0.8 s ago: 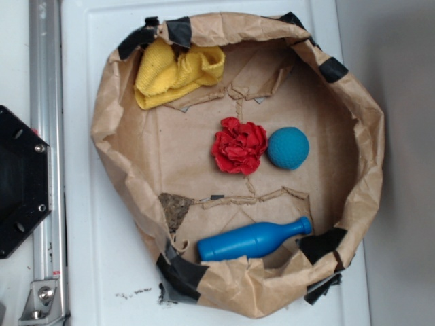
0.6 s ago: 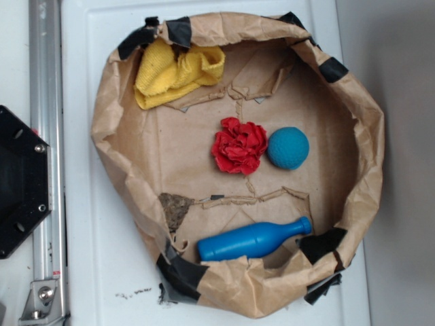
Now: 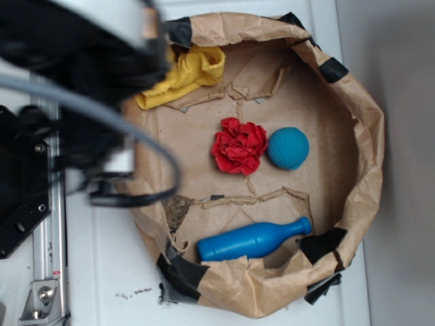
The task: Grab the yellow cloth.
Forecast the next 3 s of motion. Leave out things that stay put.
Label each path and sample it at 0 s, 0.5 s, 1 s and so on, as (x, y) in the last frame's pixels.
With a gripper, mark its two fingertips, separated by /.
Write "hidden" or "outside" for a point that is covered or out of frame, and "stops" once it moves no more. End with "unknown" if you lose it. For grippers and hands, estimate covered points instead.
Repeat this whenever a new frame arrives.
black robot gripper: (150, 27)/(120, 162) (214, 85)/(245, 237) (205, 57)/(226, 163) (187, 40)/(196, 114) (183, 54)/(189, 98) (181, 65)/(186, 83) (185, 60)/(189, 78)

